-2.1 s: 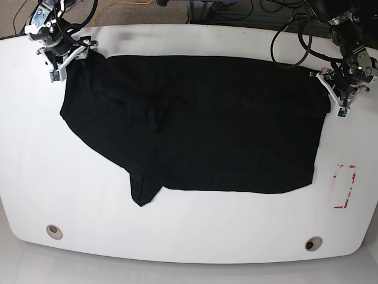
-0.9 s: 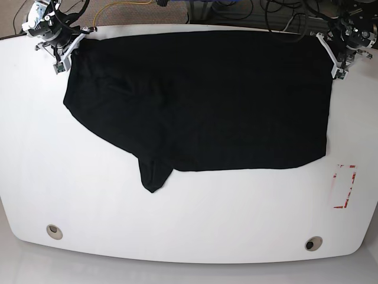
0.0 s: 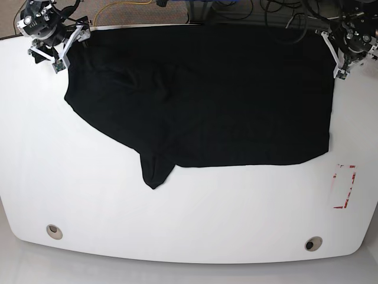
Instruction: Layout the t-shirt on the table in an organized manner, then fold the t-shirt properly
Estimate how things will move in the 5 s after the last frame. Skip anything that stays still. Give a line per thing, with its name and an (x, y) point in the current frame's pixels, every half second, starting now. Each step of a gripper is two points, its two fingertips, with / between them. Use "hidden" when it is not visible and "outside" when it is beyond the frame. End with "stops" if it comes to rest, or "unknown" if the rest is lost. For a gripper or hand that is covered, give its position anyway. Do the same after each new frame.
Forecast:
robot's left gripper: (342, 60)/(331, 55) (355, 86)/(339, 80) (375, 143)/(358, 139) (348, 168)/(333, 166) (318, 167)/(305, 166) (321, 162)/(308, 161) (330, 165)/(316, 163) (329, 156)/(316, 154) (325, 150)/(312, 148) (309, 156)/(298, 154) (305, 154)/(303, 154)
robot's right gripper: (86, 49)/(59, 59) (83, 68)/(56, 78) (81, 96)/(52, 104) (89, 125)/(62, 132) (107, 145)/(82, 149) (106, 144)/(81, 147) (107, 133)/(83, 136) (112, 133)/(87, 137) (108, 134)/(83, 139) (107, 136)/(82, 140) (116, 152)/(91, 155)

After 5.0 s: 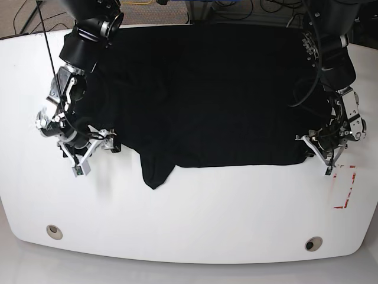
robot's right gripper: (116, 152)/(91, 155) (138, 170)/(114, 171) (160, 158)/(137, 163) (161, 164)/(138, 168) (158, 179)/(135, 182) (145, 165)/(123, 168) (125, 158)/(101, 163) (148, 164)/(125, 168) (158, 171)/(136, 172) (167, 175)/(147, 175) (157, 175)/(156, 175)

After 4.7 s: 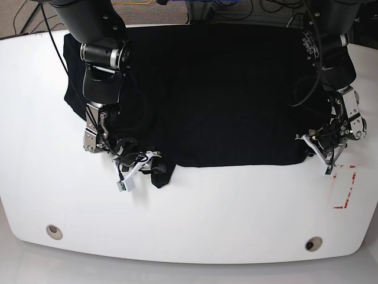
black t-shirt: (206, 93) (204, 95) (198, 107) (198, 110) (198, 112) (198, 105) (197, 93) (195, 88) (193, 83) stops
robot's left gripper: (305, 154)/(303, 153) (305, 154)/(303, 154) (309, 159)/(308, 158) (313, 167)/(312, 167) (320, 173)/(319, 172) (324, 163)/(323, 162) (323, 139)/(321, 139) (319, 113)/(318, 113) (319, 98)/(317, 98) (321, 98)/(320, 97) (329, 95)/(316, 88)
robot's right gripper: (164, 174)/(152, 174) (155, 178)/(154, 178) (144, 191)/(142, 192) (136, 190)/(135, 190) (135, 189)/(134, 190) (138, 162)/(137, 162) (140, 130)/(139, 130) (130, 117)/(129, 117) (129, 104)/(127, 104) (131, 94)/(128, 96) (122, 88)/(104, 95)

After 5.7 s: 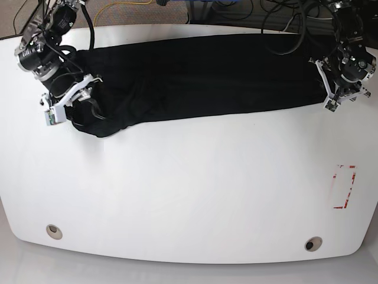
robot's left gripper: (334, 96)/(321, 89) (338, 109)/(324, 102) (338, 113)/(325, 106) (337, 113)/(324, 106) (336, 113)/(323, 106) (337, 113)/(323, 105) (337, 113)/(323, 105) (336, 112)/(323, 105) (334, 104)/(321, 98) stops
robot's right gripper: (101, 118)/(82, 123) (125, 144)/(106, 150) (111, 150)/(94, 154) (117, 137)/(101, 141) (122, 133)/(108, 137) (115, 136)/(114, 137) (109, 142)/(108, 143) (103, 123)/(101, 124) (83, 114)/(82, 114) (84, 107)/(82, 107) (91, 104)/(69, 109)

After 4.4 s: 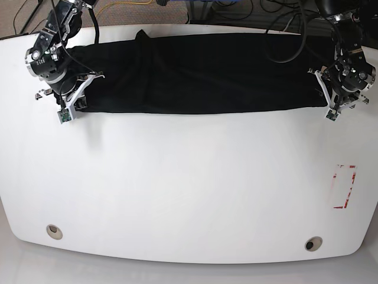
robot's right gripper: (84, 108)/(82, 108) (91, 103)/(74, 108) (108, 105)/(88, 110) (117, 95)/(97, 100) (133, 88)/(115, 93) (136, 88)/(122, 92) (126, 93)/(125, 93) (110, 70)/(110, 70) (102, 62)/(98, 63) (107, 59)/(93, 62) (90, 102)/(76, 105)

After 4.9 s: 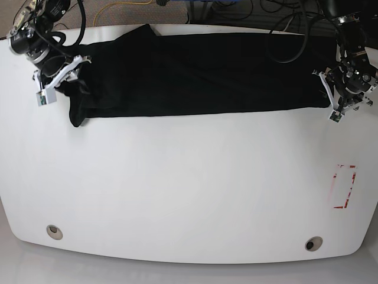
robot's left gripper: (337, 105)/(324, 98) (336, 103)/(323, 96) (336, 103)/(323, 96) (335, 104)/(323, 98) (335, 103)/(322, 97) (334, 122)/(321, 116) (322, 117)/(309, 110) (320, 109)/(307, 102) stops
robot's right gripper: (91, 92)/(77, 95) (98, 122)/(84, 126) (108, 124)/(94, 128) (95, 100)/(81, 105) (79, 87)/(65, 90) (83, 121)/(68, 125) (89, 124)/(74, 127) (90, 115)/(77, 117) (83, 118)/(82, 118) (70, 115)/(70, 115) (70, 113)/(59, 113)

